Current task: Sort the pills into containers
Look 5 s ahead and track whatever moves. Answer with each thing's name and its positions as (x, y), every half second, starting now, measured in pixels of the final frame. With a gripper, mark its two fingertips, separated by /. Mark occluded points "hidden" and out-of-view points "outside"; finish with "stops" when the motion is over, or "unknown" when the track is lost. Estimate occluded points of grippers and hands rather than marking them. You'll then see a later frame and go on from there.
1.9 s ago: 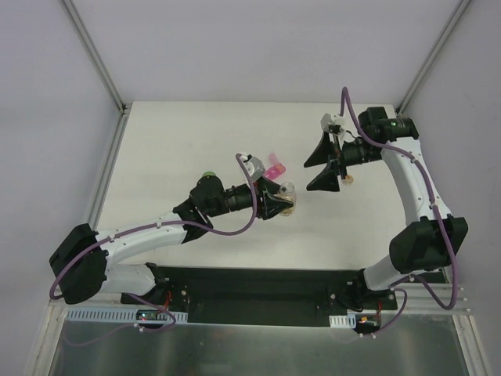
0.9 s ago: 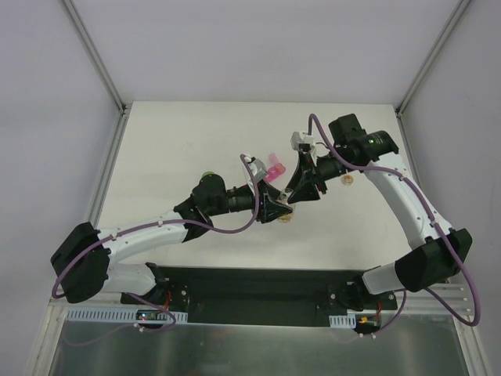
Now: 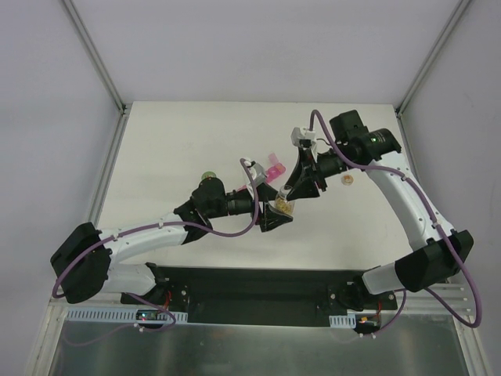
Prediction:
clear pill bottle with yellow pills: (284, 201) (283, 201) (284, 203) (278, 209) (274, 213) (272, 215) (272, 215) (272, 215) (272, 215) (272, 216) (272, 220)
robot's left gripper: (285, 196)/(293, 217) (287, 201)/(291, 212) (287, 204)/(291, 215) (280, 210)/(283, 222) (275, 213)/(279, 226) (275, 214)/(278, 227) (275, 214)/(278, 227) (275, 215)/(278, 227) (275, 215)/(278, 227) (275, 215)/(278, 227) (274, 221)/(277, 233)
robot's right gripper: (286, 197)/(285, 189) (286, 196)/(284, 189) (289, 200)/(286, 178) (324, 175)/(337, 160) (345, 184)/(361, 170) (343, 182)/(356, 172) (343, 184)/(355, 175) (344, 184)/(353, 177) (344, 185)/(352, 178) (344, 184)/(351, 179) (324, 180)/(328, 172)

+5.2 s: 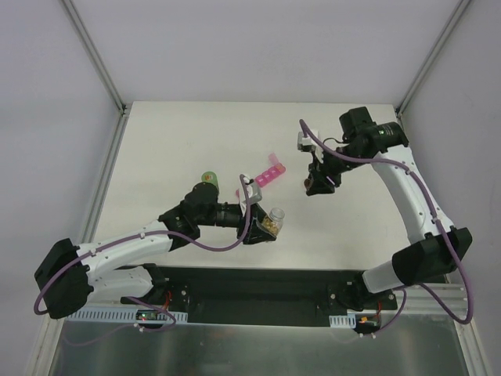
clear pill bottle with yellow pills: (272, 223) (270, 231) (267, 226) (265, 208) (265, 205) (263, 204) (262, 206) (262, 208) (258, 207) stops
small orange bottle cap: (308, 184) (287, 195) (274, 198) (274, 191) (274, 190) (272, 192) (271, 195) (270, 198) (265, 197) (267, 192) (274, 188)
robot's left gripper: (275, 223)/(277, 236) (273, 233)/(273, 246) (266, 228)/(266, 241) (267, 209)/(268, 221) (261, 207)/(263, 219) (261, 204)/(263, 217) (262, 205)/(264, 218) (262, 210)/(263, 222) (255, 209)/(258, 221) (249, 205)/(253, 217) (257, 204)/(259, 217)
robot's right gripper: (307, 192)/(308, 182) (277, 205)/(273, 193) (275, 212)/(269, 201) (274, 196)/(270, 185) (275, 198)/(271, 186) (274, 201)/(269, 190) (272, 205)/(267, 194) (272, 207)/(267, 197) (266, 206)/(263, 196) (264, 209)/(262, 200) (275, 194)/(273, 185)

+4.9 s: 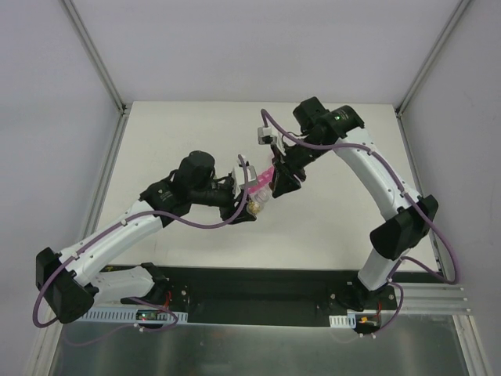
clear pill bottle with yellow pills: (258, 202) (258, 217) (256, 224) (255, 229) (256, 230) (257, 227) (256, 226) (255, 226) (254, 226) (256, 225) (258, 221)
small orange bottle cap: (272, 186) (280, 192) (275, 204) (269, 209) (266, 212) (267, 214) (266, 215) (265, 217) (265, 217) (265, 216) (267, 213)
robot's left gripper: (254, 203)/(257, 216) (260, 218)/(259, 230) (263, 230)/(258, 239) (261, 234)/(256, 242) (256, 233)/(254, 244) (256, 230)/(255, 242) (255, 229)/(254, 241) (255, 228)/(254, 241) (255, 228)/(254, 241) (258, 225)/(256, 238) (259, 220)/(259, 234)
robot's right gripper: (273, 195)/(272, 187) (282, 200)/(277, 187) (275, 214)/(267, 202) (268, 218)/(258, 206) (268, 218)/(259, 206) (270, 221)/(260, 210) (270, 223)/(261, 212) (269, 225)/(260, 214) (272, 229)/(258, 214) (274, 230)/(259, 213) (277, 230)/(261, 209)

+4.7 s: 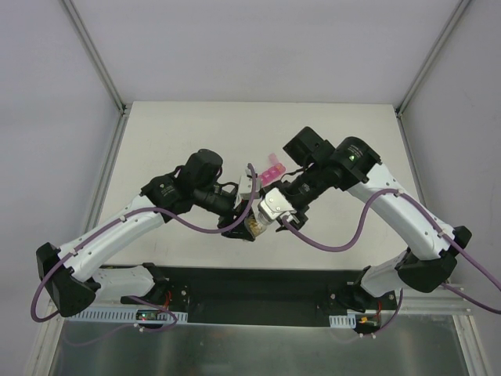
clear pill bottle with yellow pills: (257, 223) (259, 220) (261, 217) (264, 217) (266, 217) (265, 218) (267, 207) (272, 194) (274, 190) stops
small orange bottle cap: (265, 215) (267, 212) (269, 210) (272, 209) (275, 209) (273, 211) (274, 200) (279, 186) (281, 182) (277, 181) (274, 180)
robot's left gripper: (258, 224)/(257, 237) (260, 218)/(259, 232) (261, 218)/(260, 231) (262, 218)/(262, 232) (266, 218)/(265, 232) (265, 219)/(265, 233) (267, 208)/(268, 223) (274, 189)/(277, 203) stops
robot's right gripper: (275, 230)/(260, 212) (278, 230)/(261, 207) (278, 230)/(262, 206) (277, 227)/(262, 202) (273, 221)/(259, 195) (279, 219)/(266, 191) (279, 177)/(278, 171) (277, 173)/(277, 172) (273, 177)/(273, 176) (272, 175)/(272, 173) (281, 185)/(279, 160)

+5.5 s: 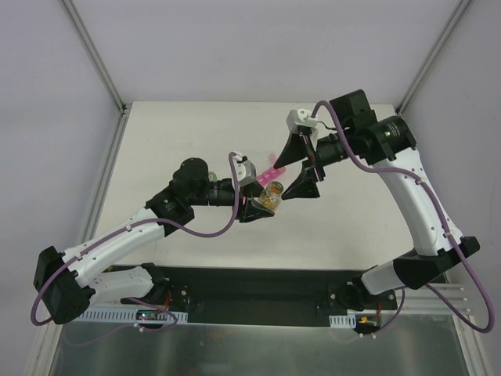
clear pill bottle with yellow pills: (270, 197) (272, 201) (270, 203) (268, 201) (268, 200) (267, 200) (267, 196) (266, 189) (265, 187) stops
small orange bottle cap: (275, 188) (276, 192) (274, 193) (272, 192) (271, 191) (270, 190) (269, 187) (267, 181) (266, 179) (266, 179) (265, 175)
robot's left gripper: (273, 197)/(275, 211) (275, 201)/(275, 216) (274, 202)/(274, 217) (273, 200)/(273, 216) (273, 198)/(273, 214) (272, 197)/(272, 213) (272, 194)/(273, 210) (270, 188)/(272, 203) stops
robot's right gripper: (281, 197)/(274, 168) (282, 209)/(267, 178) (277, 208)/(262, 179) (276, 207)/(261, 182) (274, 205)/(263, 185) (274, 204)/(264, 187) (271, 201)/(263, 186) (268, 198)/(261, 178) (267, 197)/(259, 176) (265, 194)/(259, 175) (263, 188)/(259, 175)

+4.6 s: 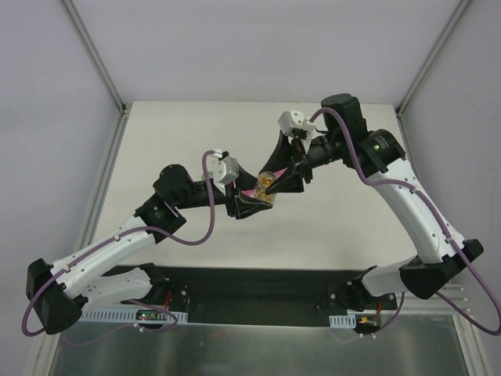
clear pill bottle with yellow pills: (265, 188) (264, 183) (260, 173) (256, 164) (256, 165) (260, 175) (263, 183) (262, 183) (258, 176) (253, 167) (250, 160)
small orange bottle cap: (266, 179) (265, 173) (260, 164) (256, 156) (256, 156) (261, 166) (264, 174) (264, 174) (260, 167) (254, 158) (253, 152)
robot's left gripper: (270, 186)/(272, 202) (268, 181)/(272, 197) (263, 172)/(269, 186) (259, 163)/(267, 175) (258, 163)/(266, 176) (264, 173)/(270, 187) (268, 182)/(271, 197) (268, 182)/(271, 198) (261, 174)/(267, 188) (251, 162)/(260, 175) (250, 159)/(260, 171)
robot's right gripper: (264, 191)/(259, 176) (261, 185)/(258, 172) (256, 174)/(256, 161) (251, 163)/(253, 151) (249, 168)/(256, 144) (265, 174)/(262, 141) (270, 195)/(259, 161) (263, 187)/(258, 170) (257, 178)/(255, 164) (248, 163)/(251, 152) (248, 169)/(256, 146)

